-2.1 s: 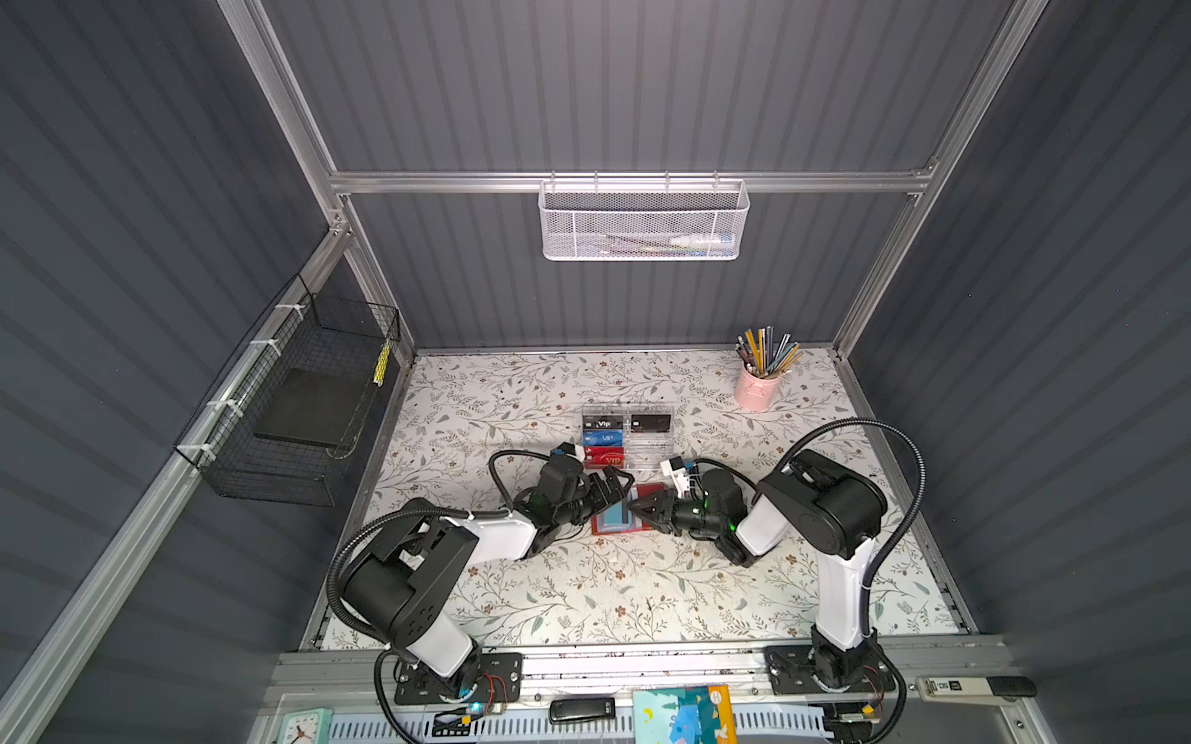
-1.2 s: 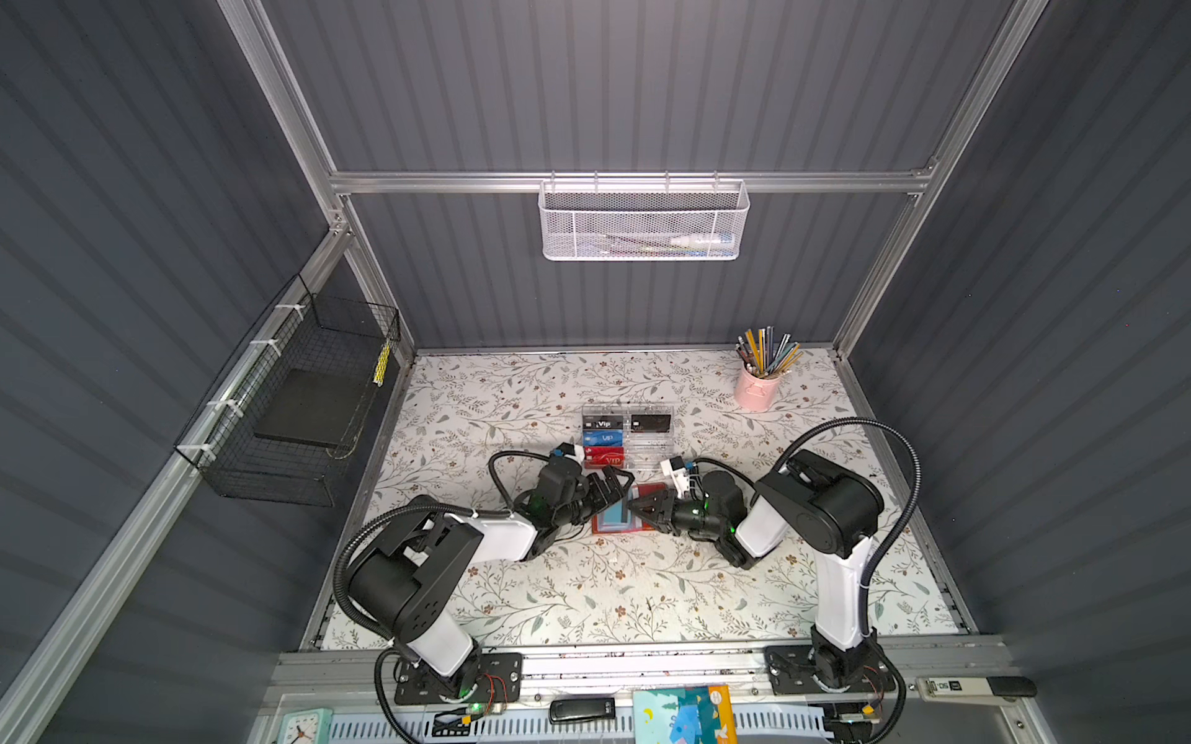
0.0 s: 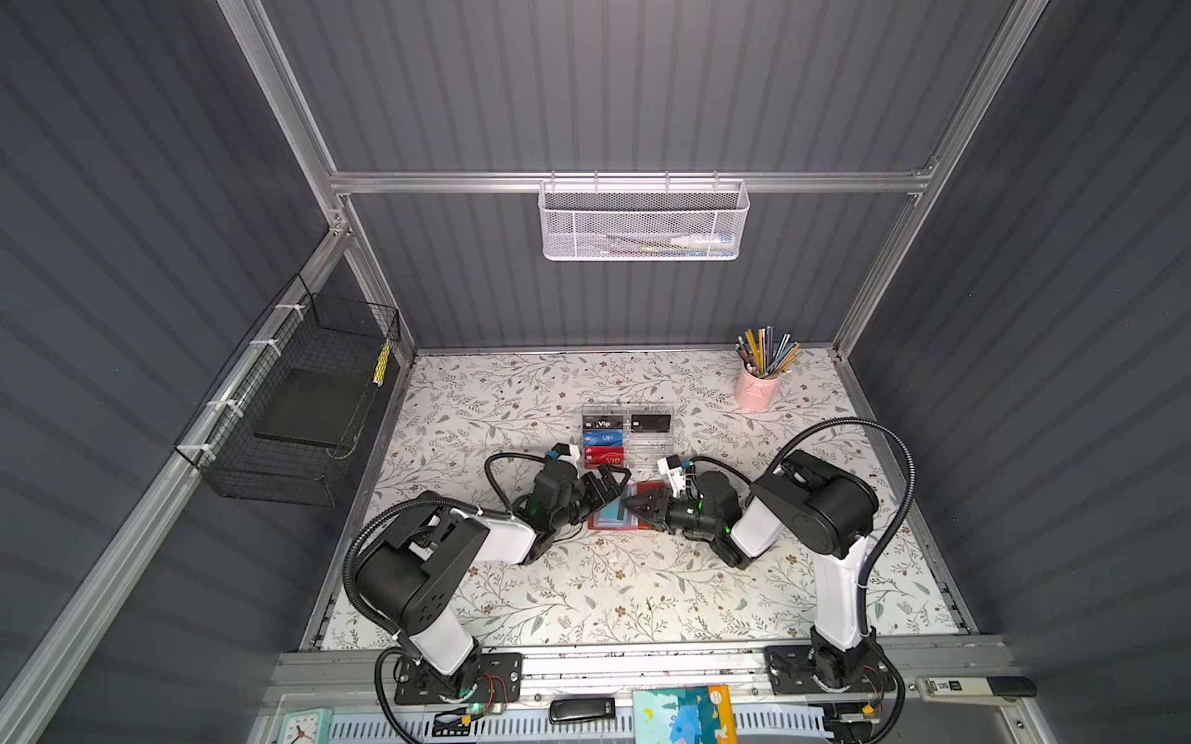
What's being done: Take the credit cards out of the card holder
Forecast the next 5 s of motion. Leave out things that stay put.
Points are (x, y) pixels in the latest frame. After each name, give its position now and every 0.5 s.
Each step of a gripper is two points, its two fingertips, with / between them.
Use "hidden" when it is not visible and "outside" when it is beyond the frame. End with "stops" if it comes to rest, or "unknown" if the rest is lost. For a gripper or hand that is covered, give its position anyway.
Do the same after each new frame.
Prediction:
teal credit card: (614, 508) (612, 506) (612, 506) (613, 506) (615, 506) (617, 507) (619, 508) (621, 508) (624, 508) (631, 507) (640, 506)
robot's right gripper: (621, 504)/(625, 509) (619, 503)/(623, 507) (619, 503)/(621, 505) (621, 504)/(622, 505) (623, 507)/(624, 508) (626, 508)/(627, 509) (631, 510)/(632, 511) (634, 510)/(635, 511) (640, 510)/(640, 510) (648, 512)/(649, 512) (655, 507)/(656, 508)

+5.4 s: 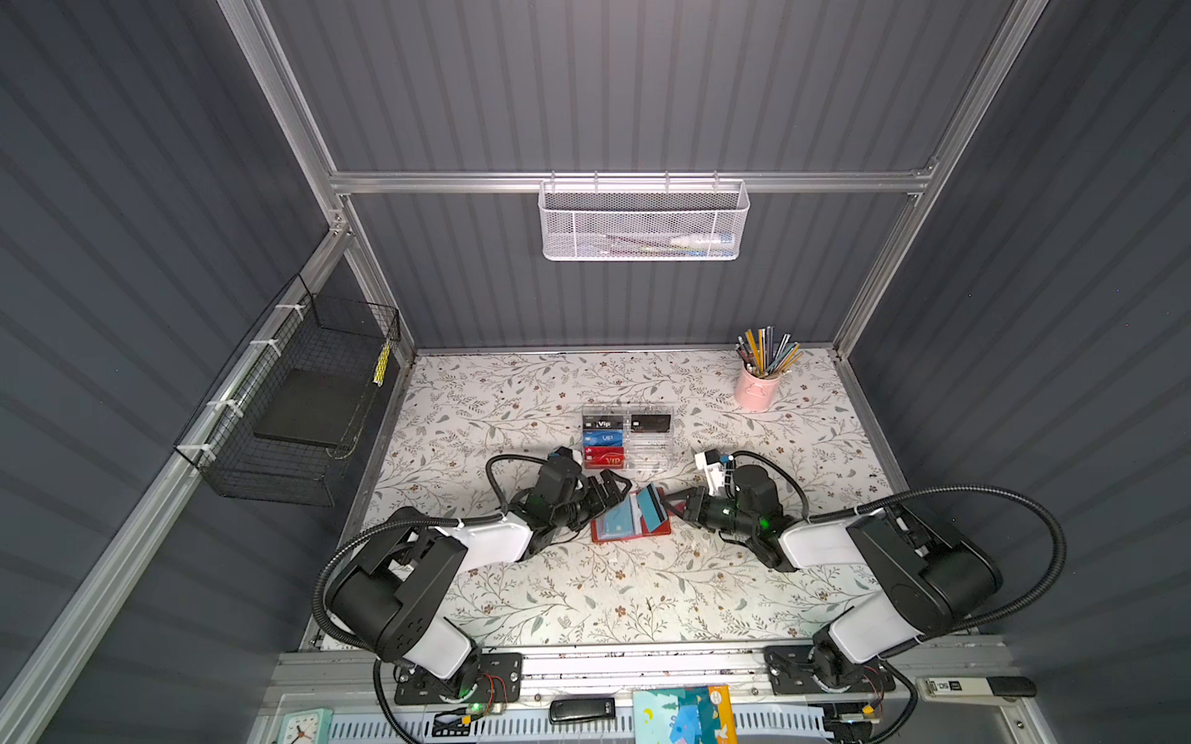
teal credit card: (649, 508) (651, 511) (651, 512) (651, 513) (651, 513) (651, 513) (651, 513) (651, 513) (655, 506) (689, 471) (709, 461)
robot's left gripper: (601, 506)/(631, 485) (595, 507)/(629, 487) (628, 495)/(661, 477) (639, 505)/(673, 487) (640, 506)/(673, 488) (641, 506)/(672, 488) (641, 506)/(672, 488) (641, 506)/(671, 488) (637, 487)/(671, 470) (636, 488)/(664, 463) (679, 493)/(696, 461)
robot's right gripper: (661, 501)/(662, 501) (662, 498)/(664, 499) (668, 517)/(677, 522) (665, 521)/(673, 525) (663, 520)/(669, 524) (667, 521)/(671, 524) (664, 520)/(668, 523) (662, 518)/(663, 519) (668, 506)/(669, 507) (700, 477)/(701, 478) (718, 468)/(719, 469)

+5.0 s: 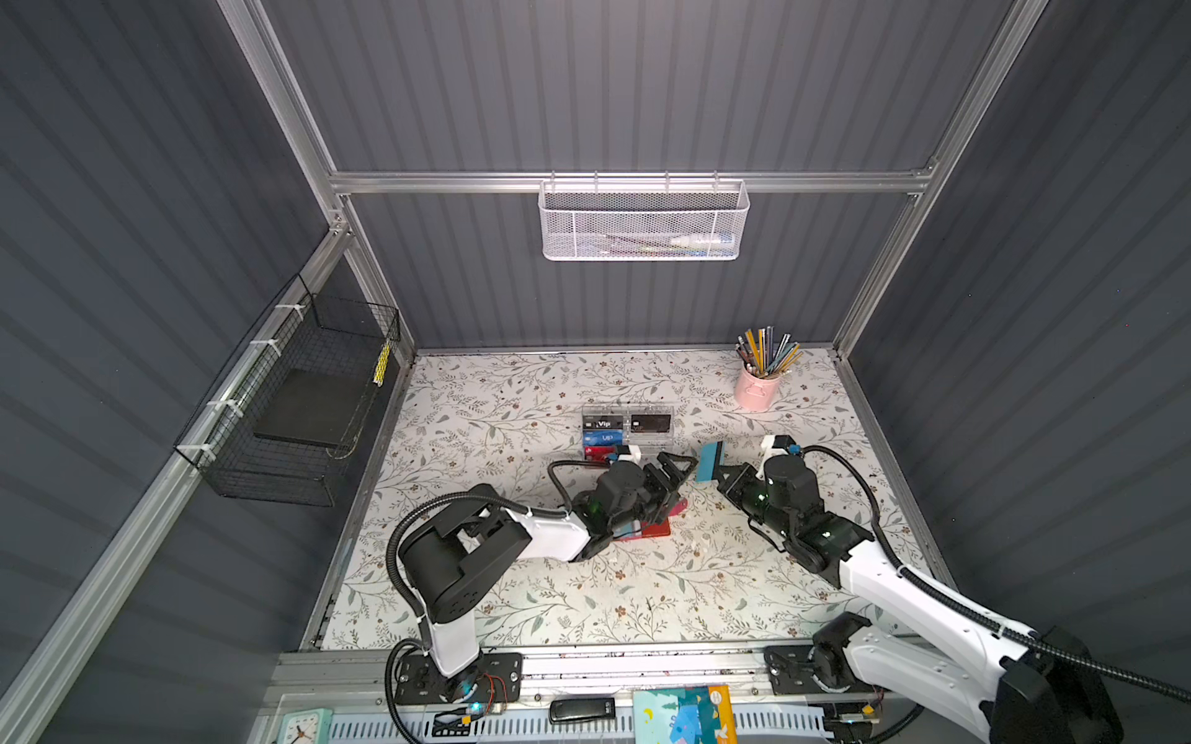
robot's left gripper: (680, 493)/(696, 461) (699, 480)/(704, 461) (704, 472)/(707, 461) (704, 470)/(705, 464) (705, 466)/(705, 465) (695, 447)/(695, 446) (702, 458)/(702, 458) (703, 454)/(704, 454) (703, 455)/(703, 454) (700, 460)/(703, 448) (683, 462)/(700, 432)
robot's right gripper: (718, 468)/(719, 469) (722, 465)/(723, 466) (719, 464)/(720, 465) (718, 465)/(719, 467) (713, 465)/(722, 476) (731, 437)/(756, 459) (719, 442)/(735, 464) (725, 444)/(732, 459) (731, 443)/(734, 450) (731, 446)/(732, 448) (746, 442)/(746, 444)

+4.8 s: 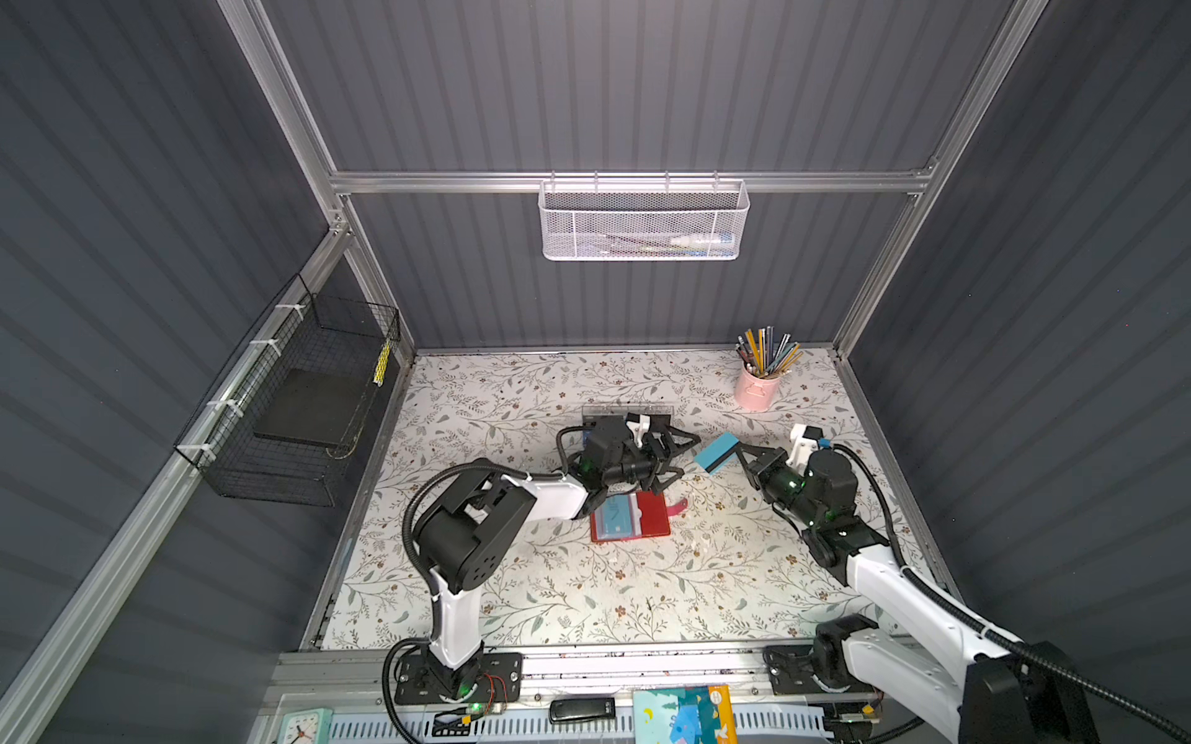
teal credit card: (717, 452) (724, 444) (731, 435) (729, 433) (714, 438) (661, 415) hidden hidden hidden hidden hidden
robot's left gripper: (683, 469)/(698, 438) (708, 483)/(728, 454) (707, 457)/(717, 438) (717, 448)/(721, 440) (717, 443)/(718, 443) (653, 416)/(654, 415) (613, 418)/(613, 417) (613, 426)/(613, 425) (643, 443)/(643, 441) (649, 440)/(649, 439) (651, 436)/(651, 435)
robot's right gripper: (737, 446)/(737, 447) (752, 437)/(753, 438) (747, 434)/(747, 435) (745, 433)/(746, 434) (739, 429)/(745, 443) (744, 424)/(762, 454) (709, 446)/(737, 468) (696, 463)/(728, 481) stops

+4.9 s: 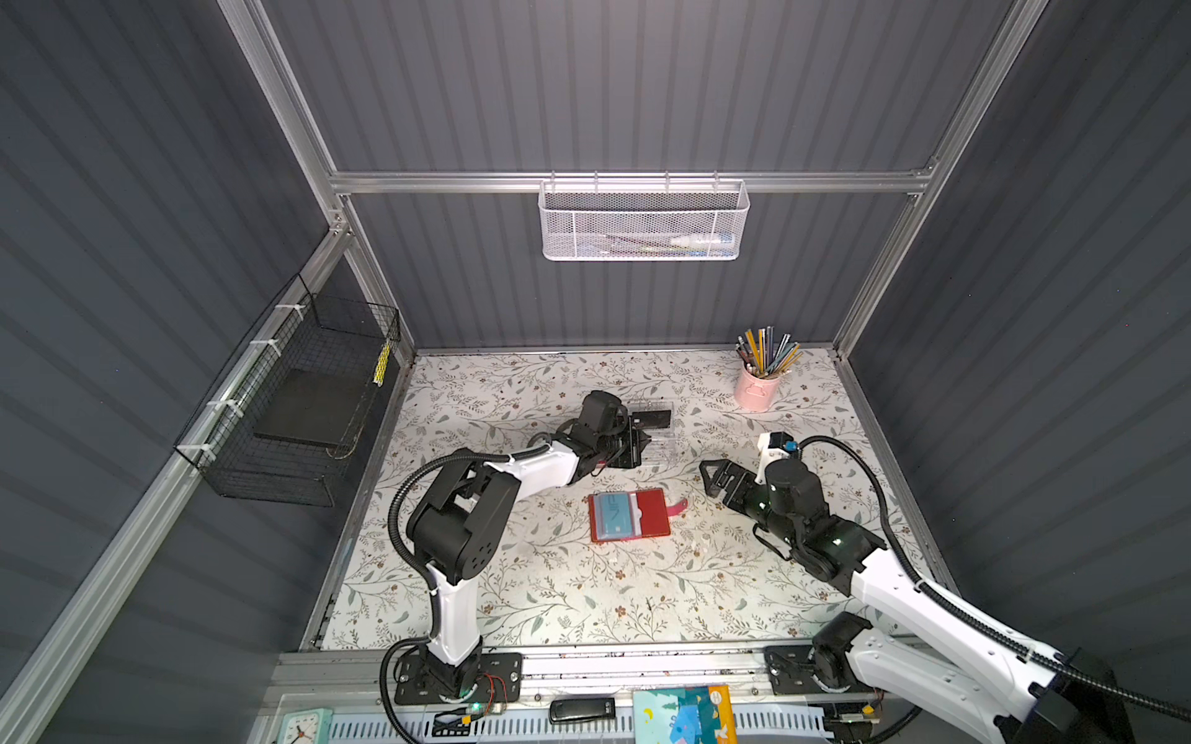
robot's left gripper: (650, 438)/(650, 437) (652, 436)/(652, 435) (650, 434)/(650, 432) (648, 435)/(647, 431) (649, 429)/(649, 425) (637, 422)/(638, 415) (594, 422)/(621, 386) (559, 449)/(598, 428) stops
robot's right gripper: (702, 463)/(737, 481) (701, 462)/(736, 480) (702, 462)/(736, 480) (703, 462)/(736, 480) (703, 462)/(736, 480) (699, 465)/(734, 482) (672, 447)/(717, 448) (656, 447)/(699, 437) (653, 442)/(695, 432) (654, 432)/(697, 426) (657, 428)/(699, 423)

